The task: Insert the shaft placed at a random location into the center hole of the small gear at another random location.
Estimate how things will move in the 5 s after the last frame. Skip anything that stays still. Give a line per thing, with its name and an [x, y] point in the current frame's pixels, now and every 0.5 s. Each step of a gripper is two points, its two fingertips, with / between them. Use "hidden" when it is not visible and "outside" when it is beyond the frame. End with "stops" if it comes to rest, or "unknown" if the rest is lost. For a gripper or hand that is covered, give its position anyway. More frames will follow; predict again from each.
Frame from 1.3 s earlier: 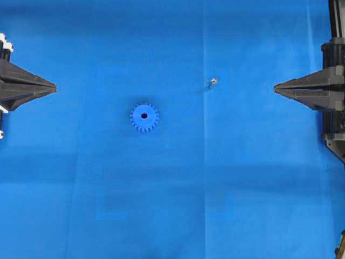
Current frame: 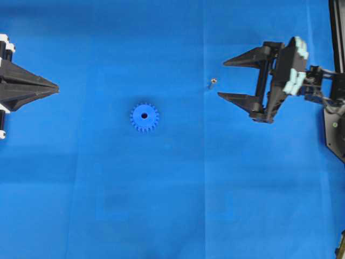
small metal shaft: [212, 83] [212, 83] [212, 83] [212, 80] [206, 80] [191, 85] [152, 100] [141, 108] stops
robot's right gripper: [219, 91]/[227, 62] [208, 89]/[220, 65] [213, 78]/[214, 75] [212, 77]/[213, 74] [212, 76]/[213, 73] [188, 83]/[189, 80] [144, 101]/[145, 97] [137, 108]/[137, 104] [136, 112]/[137, 109] [135, 110]/[136, 106] [135, 108]/[136, 105]

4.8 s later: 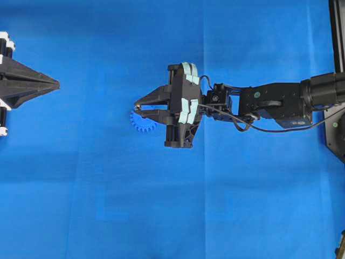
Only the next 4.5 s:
small metal shaft: [138, 108] [139, 108] [140, 108] [141, 108] [142, 112] [143, 114] stops
robot's right gripper: [135, 107]/[135, 103] [137, 113]/[138, 109] [137, 112]/[137, 109] [138, 107]/[139, 104] [139, 112]/[139, 108] [140, 114]/[140, 110] [139, 114]/[140, 111] [138, 129]/[144, 99] [147, 123]/[152, 91] unknown

